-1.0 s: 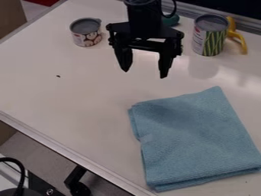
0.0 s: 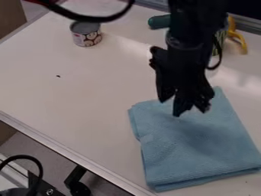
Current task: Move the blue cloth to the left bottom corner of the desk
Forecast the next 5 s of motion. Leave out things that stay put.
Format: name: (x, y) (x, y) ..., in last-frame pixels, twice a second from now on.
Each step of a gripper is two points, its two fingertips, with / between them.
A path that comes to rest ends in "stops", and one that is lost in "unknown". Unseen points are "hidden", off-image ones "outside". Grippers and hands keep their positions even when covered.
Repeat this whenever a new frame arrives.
blue folded cloth: (192, 138) (192, 138) (192, 138) (186, 133) (164, 120) (145, 113) (128, 107) (100, 94) (76, 84) (75, 89) (76, 93)
black robot gripper: (162, 102)/(176, 116) (184, 130)/(188, 132) (195, 143)/(198, 145) (183, 137)/(187, 139) (162, 119)/(167, 121) (137, 113)/(142, 114) (111, 109)/(116, 110) (85, 95)/(90, 96) (61, 83)/(66, 84) (62, 81)/(67, 82) (67, 71)/(72, 72)

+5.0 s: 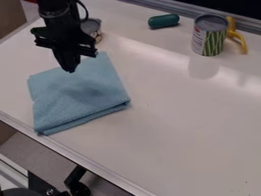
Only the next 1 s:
black robot gripper: (67, 71)/(72, 72) (79, 73)/(87, 75) (106, 77)/(132, 88)

